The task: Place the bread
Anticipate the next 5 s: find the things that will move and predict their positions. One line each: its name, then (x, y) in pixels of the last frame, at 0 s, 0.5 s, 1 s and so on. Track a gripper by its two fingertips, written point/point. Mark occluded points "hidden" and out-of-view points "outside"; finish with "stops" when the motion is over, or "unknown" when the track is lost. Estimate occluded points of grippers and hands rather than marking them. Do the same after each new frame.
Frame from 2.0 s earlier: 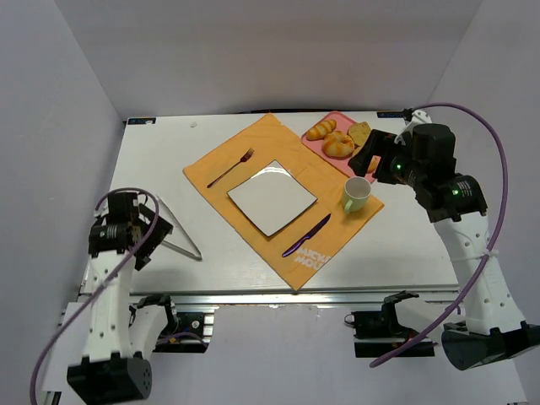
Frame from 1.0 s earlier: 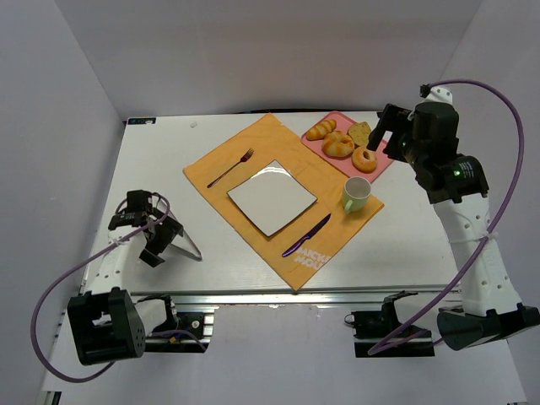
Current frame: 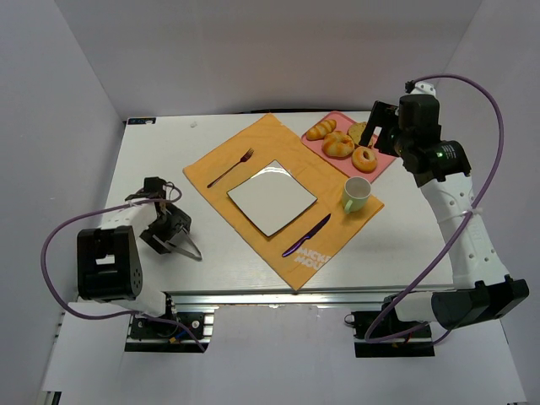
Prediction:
metal tongs: (170, 233) (170, 233) (169, 199) (178, 147) (271, 125) (301, 136) (310, 139) (310, 154) (313, 154) stops
robot's left gripper: (169, 250)/(186, 231) (168, 247)/(185, 230) (169, 228)/(182, 216) (176, 154)/(191, 145) (265, 127)/(280, 126) (294, 142)/(308, 141) (301, 148)/(316, 144) (301, 165)/(315, 161) (306, 163)/(319, 158) (307, 167)/(320, 162) (311, 165)/(319, 162)
robot's right gripper: (364, 134)/(394, 142) (364, 134)/(394, 142) (363, 134)/(393, 142) (370, 119)/(400, 130) (423, 93)/(455, 113) (429, 116)/(460, 137) (422, 127)/(451, 149) (418, 132)/(447, 154) stops

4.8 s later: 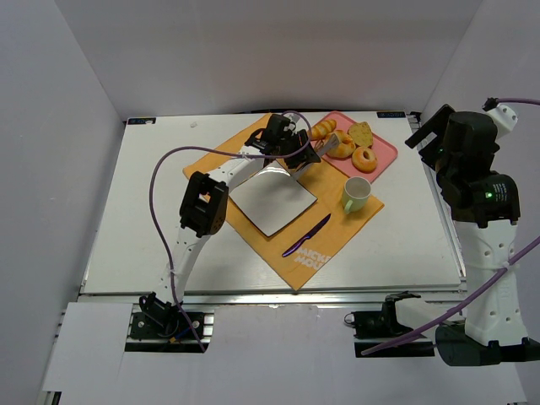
metal tongs: (316, 155) (314, 153) (294, 152) (265, 184) (254, 205) (252, 194) (270, 155) (294, 136) (299, 140) (298, 145) (297, 146)
round bread bun: (339, 145) (339, 145) (323, 139) (291, 171) (275, 197) stops
robot's left gripper: (310, 165)/(320, 161) (311, 165)/(318, 162) (303, 143)/(310, 140) (257, 200)/(263, 198) (252, 215)/(261, 212) (241, 210)/(258, 206) (256, 153)/(273, 153) (281, 139)/(297, 146) (291, 130)/(307, 138) (293, 146)/(307, 155) (293, 147)/(307, 155)
robot's right gripper: (419, 134)/(447, 156) (420, 134)/(447, 156) (408, 151)/(436, 170) (391, 161)/(420, 175) (387, 163)/(416, 176) (386, 168)/(415, 181) (391, 160)/(418, 175) (395, 153)/(423, 168) (396, 153)/(424, 168) (398, 158)/(425, 174) (400, 161)/(426, 178)

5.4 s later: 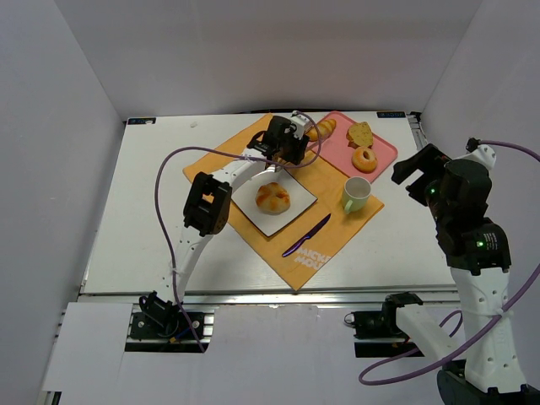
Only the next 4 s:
metal tongs: (298, 147) (302, 139) (293, 122) (262, 159) (237, 207) (236, 208) (229, 197) (196, 207) (163, 231)
long striped bread roll: (321, 130) (322, 123) (316, 100) (283, 138) (254, 189) (251, 189) (246, 190) stops
robot's left gripper: (292, 150)/(304, 157) (295, 150)/(300, 153) (295, 115)/(301, 116) (244, 179)/(251, 179) (232, 213)/(239, 214) (229, 218)/(246, 220) (223, 208)/(240, 209) (176, 215)/(193, 207) (164, 251)/(173, 239)
robot's right gripper: (398, 164)/(424, 181) (396, 161)/(421, 179) (391, 149)/(417, 165) (371, 154)/(395, 166) (366, 151)/(389, 162) (366, 151)/(389, 163) (365, 154)/(388, 166) (362, 154)/(385, 166) (359, 154)/(381, 166)

